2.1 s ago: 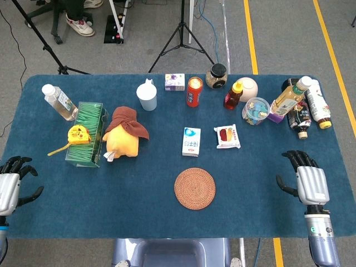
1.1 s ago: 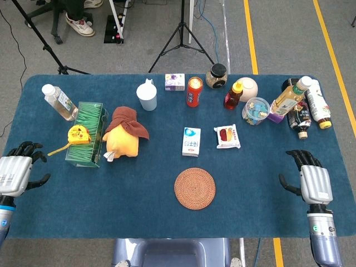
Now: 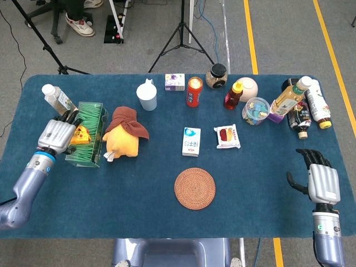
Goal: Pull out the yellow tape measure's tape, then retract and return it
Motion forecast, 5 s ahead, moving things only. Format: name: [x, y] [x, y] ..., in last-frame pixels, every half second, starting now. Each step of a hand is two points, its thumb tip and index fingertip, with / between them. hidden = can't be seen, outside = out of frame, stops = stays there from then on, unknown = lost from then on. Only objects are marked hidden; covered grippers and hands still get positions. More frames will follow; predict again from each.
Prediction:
yellow tape measure: [78, 135] [78, 135] [79, 134] [85, 132] [98, 133] [124, 140] [153, 148] [173, 151] [185, 149] [194, 151] [204, 152]
left robot hand: [75, 149]/[81, 120] [82, 145]/[88, 119] [85, 143]/[88, 123] [90, 141]/[93, 123] [103, 143]/[109, 125] [127, 149]/[136, 132] [154, 157]/[166, 142] [173, 159]/[185, 145] [185, 156]/[197, 142] [195, 159]/[207, 145] [205, 160]/[217, 147]
right robot hand: [288, 172]/[296, 150] [291, 172]/[300, 150] [293, 173]/[303, 151] [292, 173]/[302, 150] [287, 172]/[296, 150] [267, 173]/[274, 148] [243, 172]/[251, 143] [226, 172]/[237, 140] [220, 168]/[233, 137] [217, 164]/[231, 134] [214, 163]/[229, 132]

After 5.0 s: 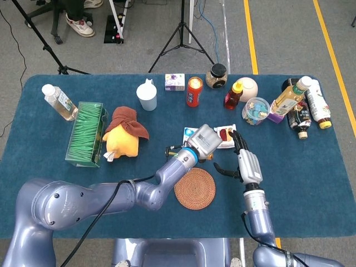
yellow tape measure: [204, 152] [209, 154] [208, 155] [205, 155] [202, 154] [200, 153] [199, 152] [199, 151] [199, 151] [199, 151] [194, 148]
left robot hand: [205, 160]/[217, 147] [209, 161]/[221, 149] [209, 163]/[221, 150] [206, 164]/[218, 150] [203, 163]/[215, 149] [200, 161]/[212, 147] [199, 160]/[211, 146] [199, 159]/[211, 145] [199, 159]/[211, 145] [199, 159]/[210, 145] [193, 156]/[205, 142]
right robot hand: [214, 163]/[229, 132] [211, 163]/[225, 132] [211, 162]/[225, 132] [211, 161]/[226, 132] [214, 159]/[228, 132] [218, 157]/[229, 133] [221, 155]/[223, 148] [223, 154]/[225, 151] [225, 154]/[226, 151] [228, 153]/[230, 150] [235, 150]/[236, 148]

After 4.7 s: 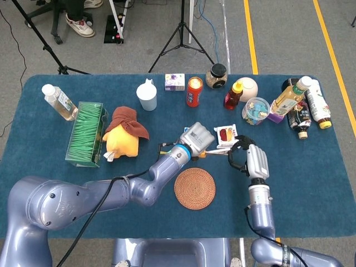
yellow tape measure: [198, 150] [190, 147] [180, 144] [169, 143] [159, 141] [147, 139] [151, 140] [167, 141] [174, 141] [171, 139] [147, 132]
left robot hand: [198, 158]/[210, 144] [190, 154]/[201, 140] [179, 152]/[191, 138] [168, 150]/[179, 136] [158, 149]/[169, 134] [146, 146]/[157, 131] [150, 147]/[161, 132] [166, 148]/[177, 134] [174, 149]/[185, 134] [171, 147]/[182, 132] [147, 140]/[157, 124]
right robot hand: [230, 152]/[231, 149] [238, 149]/[240, 147] [248, 147]/[249, 144] [256, 145]/[258, 142] [264, 144]/[266, 141] [269, 142]/[270, 140] [264, 143]/[266, 141] [241, 146]/[242, 143] [231, 147]/[243, 128] [235, 147]/[255, 117] [242, 148]/[261, 116]

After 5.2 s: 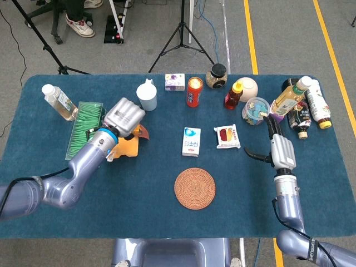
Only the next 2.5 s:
yellow tape measure: [132, 128] [90, 129] [76, 133] [79, 135] stops
left robot hand: [133, 136]/[142, 120] [94, 139]/[101, 120] [79, 143]/[85, 122] [84, 142]/[92, 116] [85, 135]/[91, 102] [62, 139]/[60, 119]
right robot hand: [245, 148]/[263, 115] [245, 149]/[263, 117] [244, 150]/[265, 119] [245, 149]/[265, 118] [247, 149]/[267, 116] [251, 152]/[264, 123]

